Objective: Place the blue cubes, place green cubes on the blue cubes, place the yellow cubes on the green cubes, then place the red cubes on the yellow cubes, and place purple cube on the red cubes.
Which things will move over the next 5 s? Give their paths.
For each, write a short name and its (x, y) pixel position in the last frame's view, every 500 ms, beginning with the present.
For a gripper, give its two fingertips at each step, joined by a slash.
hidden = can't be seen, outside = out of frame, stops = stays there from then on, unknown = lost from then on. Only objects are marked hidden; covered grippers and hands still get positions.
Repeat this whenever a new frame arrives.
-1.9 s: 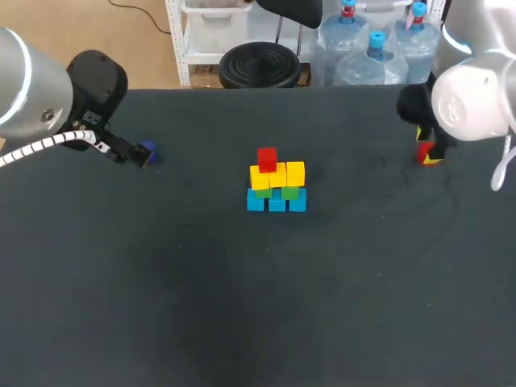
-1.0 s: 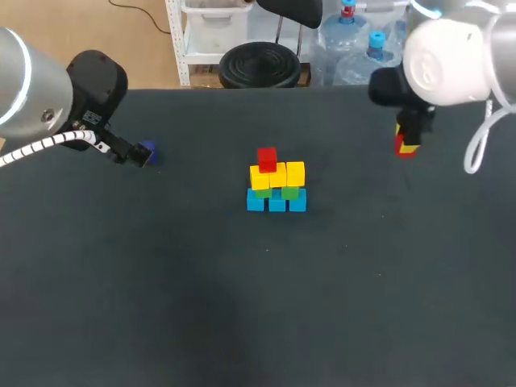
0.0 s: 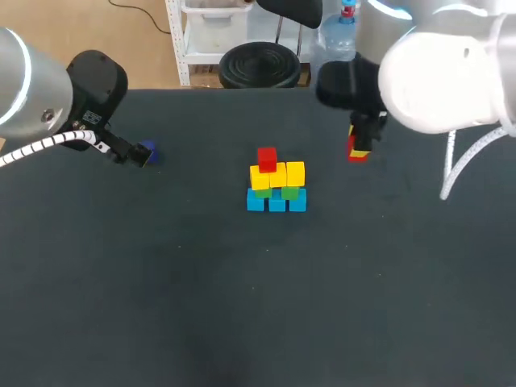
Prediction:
red cube: (357, 149) (332, 154) (310, 152) (300, 157) (292, 159) (287, 159) stops
robot's right gripper: (357, 154)/(356, 140) (333, 158)/(330, 145) (309, 157)/(307, 144) (298, 162)/(297, 150) (291, 165)/(289, 153) (287, 165)/(285, 153) (285, 165)/(283, 153) (288, 172)/(284, 150) (291, 143)/(290, 107) (323, 145)/(318, 105) (302, 166)/(293, 124)

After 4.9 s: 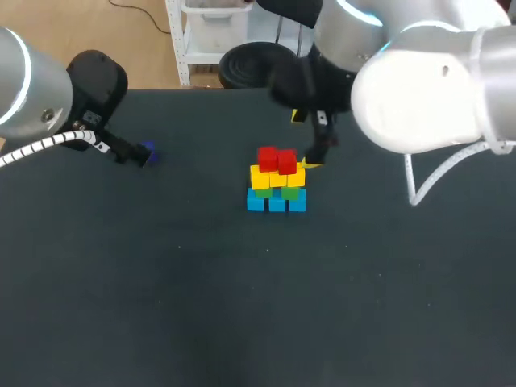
robot's right gripper: (306, 165)/(298, 122) (295, 173)/(284, 133) (285, 172)/(274, 134) (282, 171)/(273, 137) (278, 163)/(274, 145) (279, 167)/(271, 135) (301, 127)/(298, 88) (346, 119)/(350, 76) (392, 121)/(405, 77) (422, 126)/(440, 83) (434, 128)/(457, 85)

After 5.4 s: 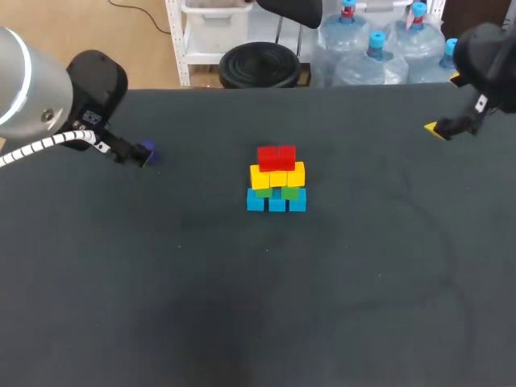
robot's left gripper: (101, 125)/(143, 156) (101, 125)/(143, 156) (101, 125)/(143, 156) (98, 120)/(131, 158) (118, 110)/(138, 153) (136, 108)/(142, 148) (149, 122)/(153, 159) (142, 132)/(144, 167) (143, 134)/(147, 167) (143, 134)/(148, 166) (144, 140)/(146, 154)

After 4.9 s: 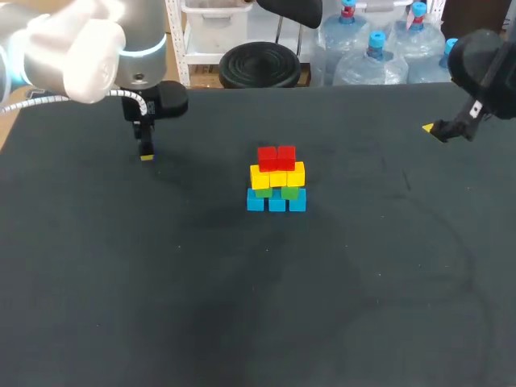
purple cube: (148, 152) (157, 141) (167, 130) (184, 125) (209, 127) (234, 132) (255, 137) (270, 139) (275, 143) stops
robot's left gripper: (143, 138)/(146, 157) (148, 144)/(150, 155) (156, 128)/(160, 139) (177, 112)/(181, 124) (204, 116)/(207, 130) (231, 120)/(232, 134) (253, 125)/(253, 139) (268, 128)/(269, 142) (272, 133)/(272, 147) stops

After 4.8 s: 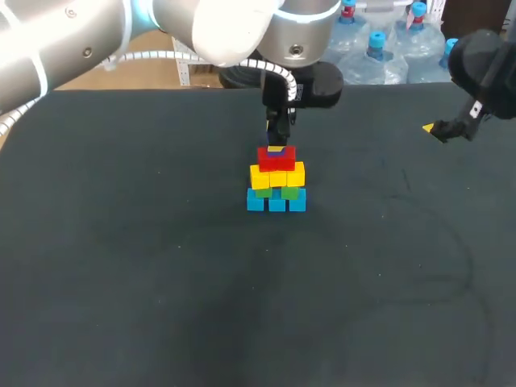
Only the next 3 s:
robot's left gripper: (273, 133)/(274, 146) (273, 133)/(274, 146) (273, 133)/(274, 146) (273, 134)/(274, 147) (273, 133)/(275, 151) (271, 116)/(276, 154) (254, 87)/(267, 126)

